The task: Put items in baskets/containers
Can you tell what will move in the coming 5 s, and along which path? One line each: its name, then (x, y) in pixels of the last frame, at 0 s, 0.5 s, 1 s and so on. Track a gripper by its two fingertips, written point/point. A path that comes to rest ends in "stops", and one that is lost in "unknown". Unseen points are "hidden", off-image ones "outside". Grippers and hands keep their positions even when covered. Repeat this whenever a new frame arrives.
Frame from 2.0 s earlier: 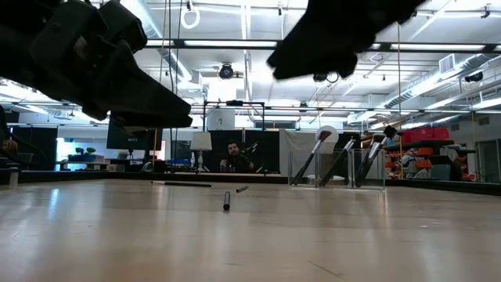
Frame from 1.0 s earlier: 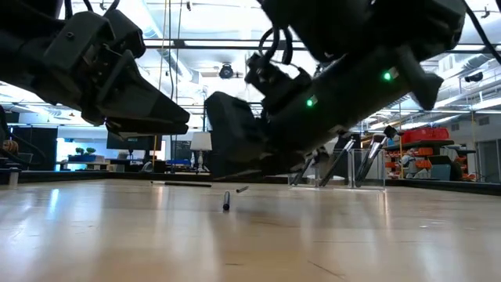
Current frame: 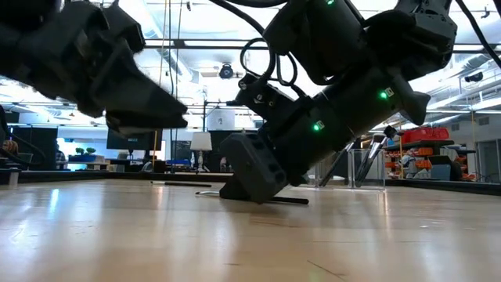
black makeup brush: (252, 197) (274, 199) (250, 64) hidden hidden (229, 64) (232, 100) (236, 125) (237, 124) (236, 124) (243, 119)
robot's left gripper: (188, 125)/(187, 112) (169, 74)/(155, 55) (162, 66)/(138, 45) outside outside outside (201, 64)/(201, 62) (219, 78)/(218, 76) (219, 76)/(219, 74) (220, 76)/(220, 74) (226, 49)/(225, 41)
robot's right gripper: (238, 231)/(239, 231) (217, 193)/(217, 193) (219, 41)/(219, 42) outside outside outside (240, 100)/(243, 115) (215, 98)/(225, 104) (208, 89)/(211, 91) (210, 93)/(215, 98) (213, 94)/(214, 95)

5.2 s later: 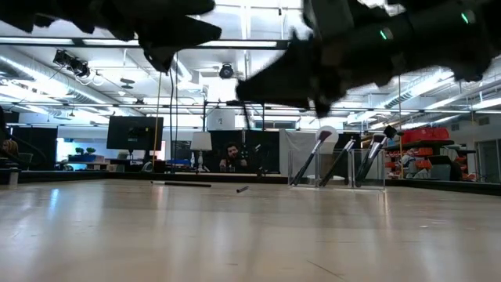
black makeup brush: (247, 116) (303, 96) (305, 117) (304, 136) (301, 148) (303, 154) (306, 160) stops
robot's left gripper: (222, 33)/(216, 10) (210, 97)/(207, 81) (207, 110)/(205, 97) (207, 110)/(205, 97) (207, 110)/(205, 97) (208, 111)/(205, 98) (157, 111)/(163, 108) (161, 117)/(170, 116) (151, 119)/(160, 117) (146, 109)/(153, 106) (147, 108)/(154, 105)
robot's right gripper: (234, 93)/(234, 93) (300, 80)/(300, 80) (305, 101)/(305, 101) (303, 126)/(304, 127) (296, 134)/(304, 137) (288, 66)/(298, 71) (287, 94)/(294, 104) (245, 137)/(254, 147) (223, 150)/(246, 155) (226, 180)/(244, 182) (225, 198)/(235, 197)

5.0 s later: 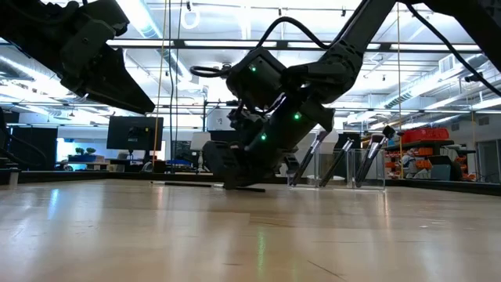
black makeup brush: (238, 188) (241, 192) (245, 197) (238, 197) (233, 199) (234, 198) (246, 199) hidden hidden hidden hidden
black makeup brush: (182, 184) (172, 185) (164, 185) stops
robot's left gripper: (147, 108)/(154, 105) (147, 108)/(154, 105) (147, 108)/(154, 105) (147, 108)/(154, 105) (147, 108)/(155, 104) (147, 108)/(155, 104) (144, 103)/(147, 101) (143, 117)/(132, 122) (181, 60)/(170, 48) outside outside
robot's right gripper: (225, 198)/(235, 197) (239, 218)/(240, 217) (258, 227)/(259, 226) (223, 210)/(237, 207) (207, 201)/(218, 201) (215, 223)/(217, 223) (217, 207)/(218, 207) (200, 160)/(200, 160) outside outside outside

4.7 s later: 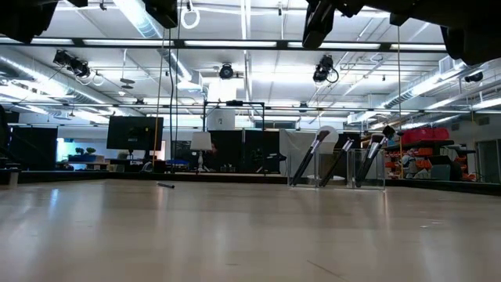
black makeup brush: hidden hidden hidden (313, 0) (263, 77) (265, 96) (304, 93) (360, 96) (366, 112) (354, 122) (345, 132)
robot's left gripper: outside outside outside outside (238, 10)/(238, 10) (245, 36)/(245, 36) (245, 30)/(243, 19) (239, 50)/(232, 30) (239, 53)/(232, 33) stops
robot's right gripper: outside outside outside outside (260, 35)/(263, 59) (230, 54)/(235, 66) (255, 76)/(256, 77) (361, 75)/(362, 75) (366, 100)/(366, 100) (354, 111)/(355, 112) (329, 120)/(331, 121)

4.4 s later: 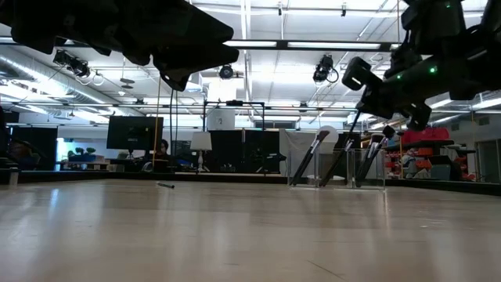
black makeup brush: (356, 120) (347, 130) (338, 140) (331, 147) (333, 161) stops
robot's left gripper: (239, 54)/(233, 35) (239, 54)/(233, 35) (239, 54)/(233, 35) (239, 55)/(233, 35) (238, 56)/(232, 37) (231, 77)/(225, 60) (67, 124)/(50, 83) outside outside outside outside
robot's right gripper: (356, 107)/(357, 107) (330, 118)/(332, 119) (326, 123)/(330, 124) (326, 120)/(337, 124) (331, 70)/(343, 73) (301, 68)/(306, 76) (253, 119)/(261, 121) (251, 143)/(259, 143) (250, 144)/(258, 145) (251, 146)/(259, 147) (252, 148)/(260, 149)

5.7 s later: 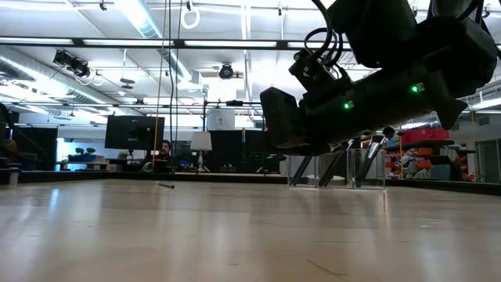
black makeup brush: hidden (16, 201) (52, 197) (58, 197) (59, 197) (64, 197) (63, 195) (66, 187) (95, 132) (124, 77) (149, 29)
robot's left gripper: outside (1, 202)/(1, 202) (89, 193)/(89, 193) (82, 156)/(87, 155) (41, 174)/(31, 171) (61, 206)/(56, 213) (53, 216)/(52, 216) (60, 190)/(59, 190) (133, 105)/(133, 104) (180, 28)/(179, 25) (180, 26)/(179, 23)
robot's right gripper: (252, 149)/(260, 150) (252, 149)/(260, 150) (253, 152)/(261, 154) (253, 153)/(261, 155) (250, 154)/(259, 158) (247, 145)/(255, 151) (231, 97)/(238, 108) (227, 77)/(232, 90) (231, 126)/(243, 146) (179, 45)/(202, 63) (194, 15)/(206, 28)

